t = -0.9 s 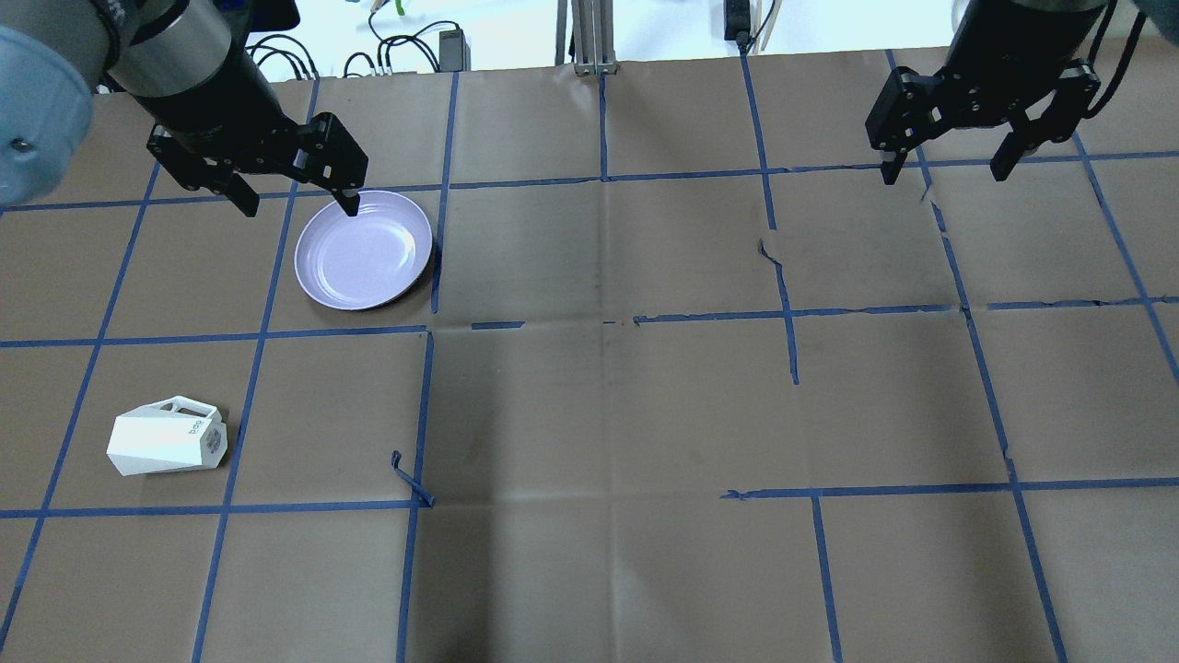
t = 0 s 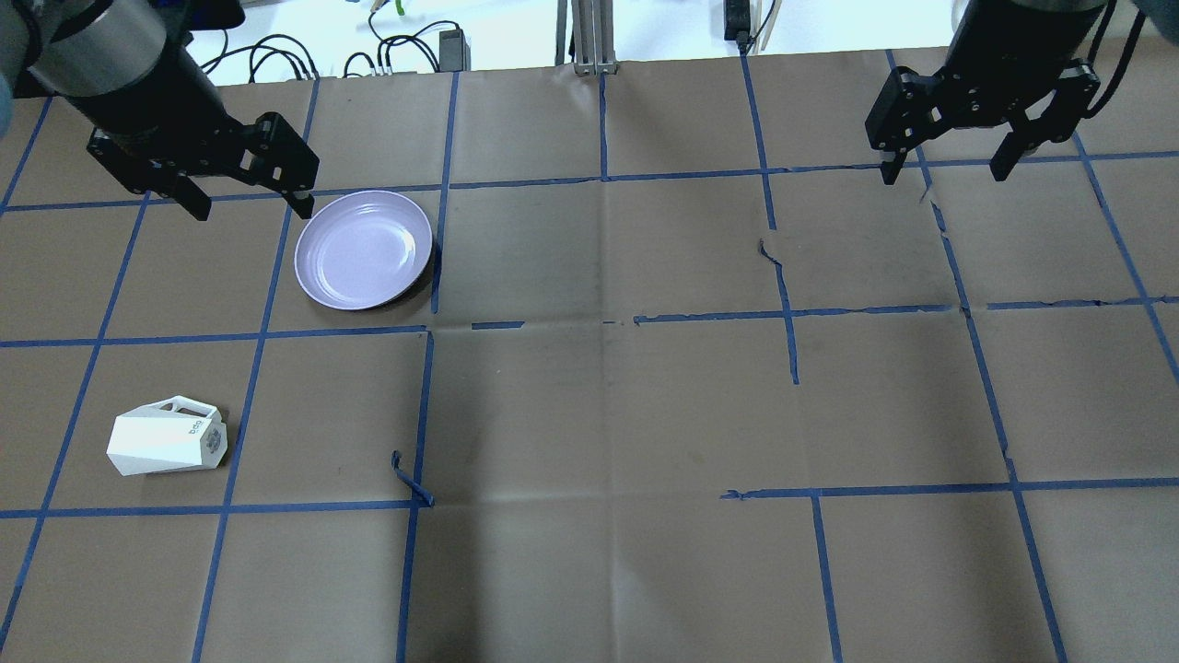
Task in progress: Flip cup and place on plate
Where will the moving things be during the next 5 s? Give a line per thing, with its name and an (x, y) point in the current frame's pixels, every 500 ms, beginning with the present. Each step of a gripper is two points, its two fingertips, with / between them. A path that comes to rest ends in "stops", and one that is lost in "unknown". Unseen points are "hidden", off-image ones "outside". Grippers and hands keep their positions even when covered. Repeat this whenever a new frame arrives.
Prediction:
robot's left gripper: (161, 225)/(255, 225) outside/(81, 286) outside outside outside outside/(5, 418) (59, 423)/(58, 414) (102, 435)/(88, 422) (127, 437)/(110, 424) (146, 431)/(131, 422) (142, 418)/(141, 418)

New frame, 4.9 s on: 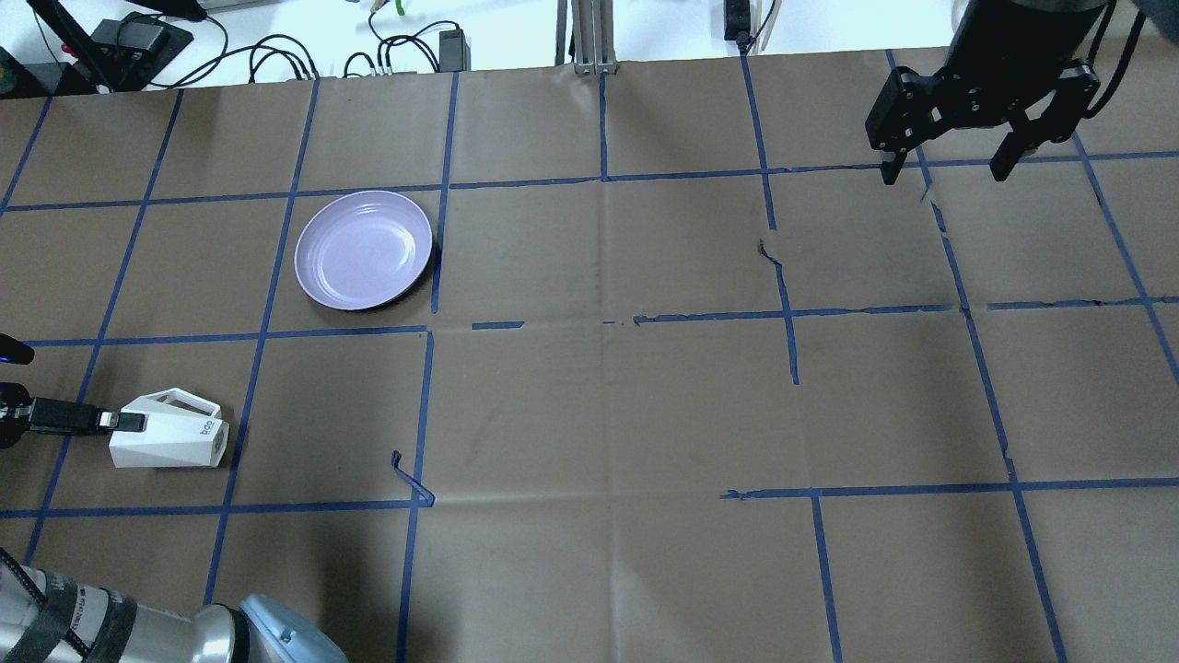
white faceted cup: (169, 431) (156, 407) (176, 351) (206, 292) (267, 257) (310, 251) (345, 248) (354, 253) stops
robot's left gripper: (145, 423)/(141, 421) (132, 397)/(131, 396) (143, 342)/(143, 342) (207, 280)/(209, 279) (289, 241)/(291, 242) (338, 233)/(340, 234) (368, 242)/(370, 243) (368, 243)/(378, 250) (345, 225)/(391, 251) (318, 213)/(385, 228) (286, 192)/(370, 199)

